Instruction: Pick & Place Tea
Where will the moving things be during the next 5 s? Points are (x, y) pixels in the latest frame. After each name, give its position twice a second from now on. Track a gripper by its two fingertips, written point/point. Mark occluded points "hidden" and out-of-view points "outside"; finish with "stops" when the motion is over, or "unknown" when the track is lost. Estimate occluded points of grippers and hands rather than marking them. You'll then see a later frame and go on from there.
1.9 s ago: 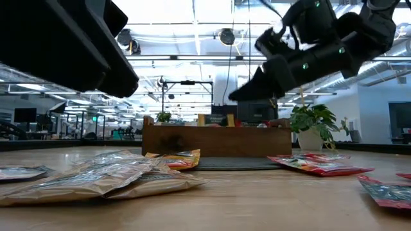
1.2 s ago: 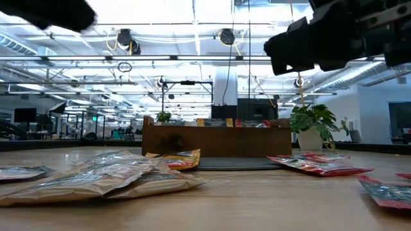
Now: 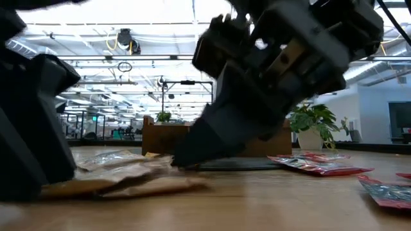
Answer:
beige tea packet: (106, 177) (130, 175) (142, 130) (154, 85) (165, 52) (169, 73) (171, 114) (175, 119) (174, 118) (173, 129) (174, 135)
orange mango tea packet: (169, 161) (161, 162) stops
beige tea packet: (154, 184) (168, 184) (171, 182) (173, 181) stops
robot's left gripper: (93, 198)/(70, 220) (107, 213)/outside (111, 214)/outside (95, 213)/outside (64, 218)/outside (36, 221)/outside outside outside outside outside outside
robot's right gripper: (178, 160)/(176, 167) (184, 162)/(181, 171) (189, 169)/(188, 171) (190, 124)/(190, 124) (192, 30)/(192, 30) (185, 66)/(185, 66) (186, 102)/(186, 102) (193, 108)/(193, 108) (189, 105)/(189, 105) (188, 104)/(188, 103) (187, 75)/(186, 75)

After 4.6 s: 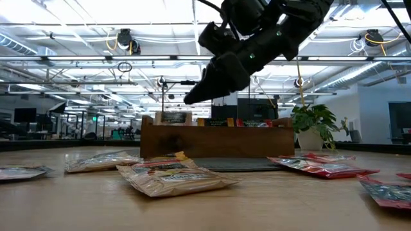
robot's left gripper: outside outside (124, 72)/(105, 55) (256, 67)/(266, 55) (271, 62)/(277, 58) (278, 53)/(279, 52) (301, 82)/(304, 80) (334, 113)/(335, 113) (339, 136)/(340, 136) (337, 148)/(338, 148) (335, 157)/(336, 158)
robot's right gripper: (185, 99)/(185, 99) (199, 61)/(197, 61) (315, 3)/(315, 3) (353, 40)/(352, 41) (376, 55)/(376, 55) (361, 81)/(361, 81) (329, 100)/(329, 100) (316, 117)/(315, 118) (315, 125)/(310, 128) (293, 151)/(287, 154) (302, 156)/(294, 160)

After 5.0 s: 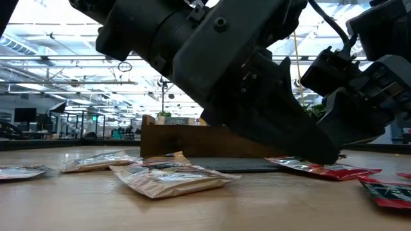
red strawberry tea packet: (324, 168) (340, 168) (353, 165) (363, 169) (352, 154) (286, 102) (264, 98) (266, 115) (262, 130) (261, 137) (261, 138)
orange mango tea packet: (158, 162) (155, 162) (153, 162) (153, 162) (146, 163) stops
beige tea packet: (172, 181) (167, 185) stops
robot's left gripper: (335, 157)/(336, 158) (317, 173)/(318, 173) (317, 175)/(317, 175) (317, 175)/(318, 176) (316, 161)/(321, 165) (281, 106)/(282, 106) (182, 21)/(181, 21) (178, 23)/(176, 22) (175, 29)/(174, 29) (166, 31)/(164, 30) (117, 100)/(114, 100)
robot's right gripper: (302, 156)/(294, 160) (316, 161)/(305, 166) (345, 170)/(330, 176) (339, 168)/(336, 168) (329, 132)/(329, 132) (290, 73)/(290, 73) (266, 72)/(266, 72) (267, 89)/(267, 89) (265, 118)/(264, 118) (264, 109)/(261, 110) (268, 58)/(261, 66)

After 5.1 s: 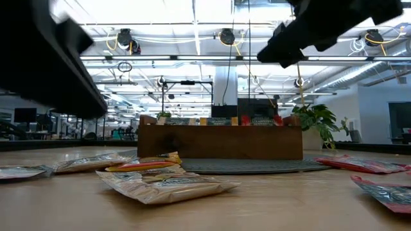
orange mango tea packet: (146, 163) (146, 163) (146, 163) (161, 157) (169, 151) (177, 120) (192, 73) (214, 40) (223, 49) (220, 51) (216, 59)
robot's left gripper: (124, 129)/(122, 131) (144, 155)/(144, 157) (135, 162)/(135, 164) (156, 189)/(157, 192) (156, 191)/(156, 194) (152, 188)/(151, 191) (134, 40)/(134, 38) (157, 36)/(157, 29) (184, 72)/(190, 67) (192, 77)/(194, 76) (198, 69)/(200, 68)
robot's right gripper: (266, 44)/(256, 55) (233, 79)/(223, 91) (201, 125)/(196, 136) (201, 151)/(200, 157) (196, 145)/(196, 151) (197, 150)/(197, 150) (217, 103)/(217, 103) (257, 49)/(257, 49) (262, 60)/(262, 60) (260, 62)/(260, 62) (260, 73)/(260, 73)

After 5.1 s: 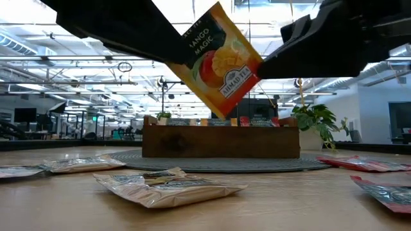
orange mango tea packet: (215, 60) (212, 65) (217, 70) (223, 76) (232, 98) (226, 76) (221, 54) (215, 31) (223, 65) (217, 107) (217, 116)
robot's left gripper: (198, 70)/(200, 69) (195, 76)/(195, 76) (192, 79)/(193, 79) (198, 83)/(198, 83) (208, 102)/(208, 102) (211, 98)/(211, 98) (212, 98)/(213, 98) (152, 86)/(148, 85) (144, 76)/(142, 76) stops
robot's right gripper: (255, 74)/(255, 74) (251, 78)/(250, 78) (265, 48)/(256, 54) (259, 24)/(243, 44) (236, 38)/(226, 57) (228, 62)/(222, 71) (213, 79)/(213, 79) (209, 15)/(209, 15) (219, 55)/(219, 55) (214, 95)/(214, 95) (216, 106)/(216, 106)

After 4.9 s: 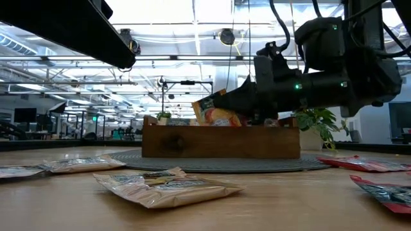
orange mango tea packet: (216, 114) (218, 123) (220, 133) stops
beige tea packet: (168, 189) (168, 189) (168, 189) (168, 189) (168, 189) (168, 189) (168, 189) (169, 181) (171, 171) stops
robot's left gripper: (144, 77)/(142, 76) (143, 77)/(141, 76) (142, 76)/(140, 75) (148, 76)/(146, 76) (148, 76)/(146, 76) (147, 78)/(145, 78) (91, 83)/(85, 80) (151, 195)/(147, 198) (145, 198)/(144, 201) (136, 198)/(135, 201) (132, 218)/(131, 222)
robot's right gripper: (215, 102)/(215, 102) (215, 103)/(218, 107) (218, 75)/(221, 79) (211, 84)/(212, 84) (222, 116)/(222, 116) (214, 87)/(214, 87) (239, 69)/(239, 69) (254, 109)/(253, 109) (222, 148)/(222, 148) (202, 139)/(202, 139) (225, 149)/(221, 152)

